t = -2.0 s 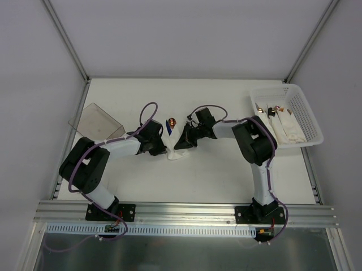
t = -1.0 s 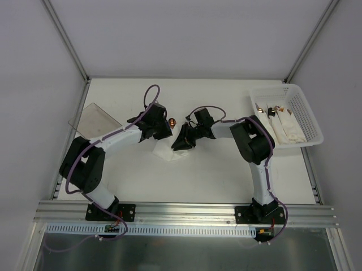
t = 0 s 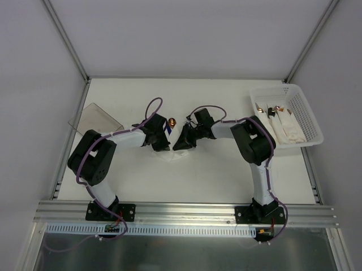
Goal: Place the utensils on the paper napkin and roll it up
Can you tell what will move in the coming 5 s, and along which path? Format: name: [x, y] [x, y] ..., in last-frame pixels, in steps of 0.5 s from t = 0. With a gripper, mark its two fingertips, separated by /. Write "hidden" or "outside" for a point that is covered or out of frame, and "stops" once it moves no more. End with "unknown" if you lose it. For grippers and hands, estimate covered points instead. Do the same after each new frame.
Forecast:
robot's right gripper: [173, 148]/[174, 149] [174, 140]/[174, 140] [173, 147]/[173, 147] [174, 147]/[174, 147] [174, 146]/[175, 146] [174, 144]/[174, 144] [175, 145]/[175, 145] stops

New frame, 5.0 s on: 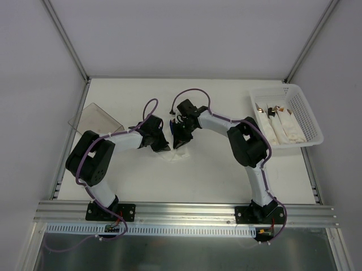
copper spoon: [175, 134] [176, 135] [176, 135] [176, 135] [176, 135] [176, 135] [177, 135] [178, 136] [180, 136] [180, 135] [183, 135]
robot's left gripper: [169, 149]/[169, 149] [169, 149]/[169, 149] [169, 149]/[169, 149] [169, 149]/[169, 149] [169, 149]/[169, 149] [168, 149]/[168, 149] [166, 151]/[167, 150] [172, 150]/[173, 149] [177, 151]/[177, 151] [179, 153]/[180, 153] [177, 156]/[177, 156]

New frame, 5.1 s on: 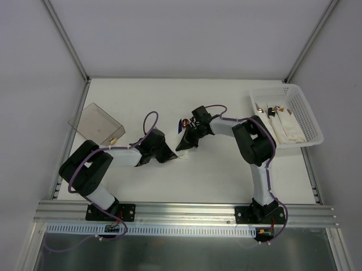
copper spoon: [183, 135] [184, 135] [183, 133] [183, 133] [183, 132] [184, 132] hidden hidden [194, 146] hidden hidden
robot's left gripper: [176, 157]/[176, 157] [175, 157]/[175, 157] [173, 153]/[173, 153] [179, 142]/[179, 142] [180, 144]/[180, 144] [180, 145]/[180, 145] [179, 146]/[179, 146] [170, 150]/[171, 150] [170, 146]/[171, 146] [181, 153]/[181, 153] [179, 153]/[179, 153]
robot's right gripper: [177, 150]/[177, 150] [182, 142]/[182, 142] [181, 139]/[181, 139] [181, 139]/[181, 139] [181, 138]/[181, 138] [178, 133]/[178, 133] [180, 139]/[180, 139] [185, 145]/[185, 145] [185, 147]/[185, 147] [184, 148]/[184, 148] [188, 139]/[188, 140]

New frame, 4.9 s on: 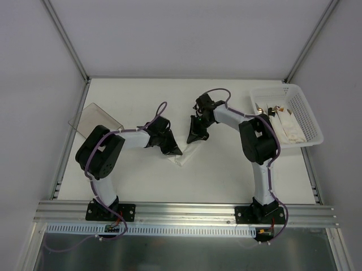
white paper napkin: [182, 148] [178, 148] [177, 147] [177, 147] [178, 147] [178, 147] [179, 147] [181, 148] [174, 146] [171, 144] [172, 142]
copper spoon: hidden [189, 150] [189, 151] [190, 151] [191, 151] [191, 151] [191, 150] [193, 149] [186, 148] [182, 147] hidden
robot's left gripper: [180, 153]/[180, 153] [171, 150]/[171, 149] [169, 149]/[169, 148] [168, 143]/[169, 143] [167, 152]/[168, 152] [169, 143]/[170, 143] [175, 151]/[176, 151] [177, 152]/[177, 152] [168, 150]/[168, 150] [164, 149]/[164, 149] [167, 147]/[167, 146]
robot's right gripper: [188, 142]/[188, 142] [184, 144]/[184, 144] [182, 147]/[182, 147] [182, 147]/[182, 147] [183, 147]/[183, 147] [183, 147]/[183, 147] [184, 146]/[184, 146] [191, 137]/[192, 137] [188, 131]/[189, 132] [180, 136]/[180, 136] [180, 145]/[181, 145]

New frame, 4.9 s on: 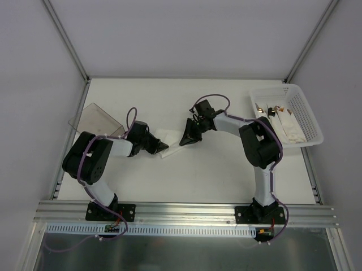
robot's left gripper: [166, 147]/[166, 147] [167, 146]/[167, 146] [168, 148]/[168, 147] [169, 148]/[169, 148] [170, 149]/[170, 149] [173, 150]/[173, 149] [173, 150]/[173, 149] [173, 149]/[173, 149] [172, 149]/[172, 149] [153, 142]/[159, 137] [148, 145]/[156, 141]
robot's right gripper: [180, 144]/[181, 144] [182, 141]/[182, 141] [183, 135]/[184, 135] [196, 136]/[196, 136] [194, 150]/[195, 150] [192, 141]/[192, 141] [190, 143]/[191, 143] [182, 137]/[183, 137] [182, 142]/[183, 142] stops

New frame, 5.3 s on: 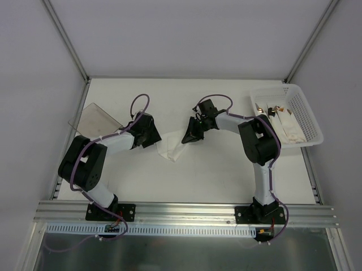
white paper napkin: [174, 144] [174, 144] [174, 143] [177, 145] [178, 145] [179, 144] [179, 144] [179, 144] [180, 144] [183, 147] [186, 149]
robot's left gripper: [153, 142]/[160, 139] [159, 138]/[160, 137] [162, 132]/[162, 132] [180, 143]/[180, 143] [182, 147]/[183, 147] [182, 147]/[183, 147] [183, 147]/[183, 147] [183, 147]/[183, 147] [186, 146]/[187, 146] [191, 155]/[192, 155] [195, 157]/[196, 157]
robot's right gripper: [183, 142]/[183, 142] [183, 142]/[183, 142] [183, 142]/[183, 142] [183, 142]/[183, 142] [184, 142]/[184, 142] [189, 141]/[189, 141] [193, 135]/[193, 135] [189, 138]/[189, 138] stops

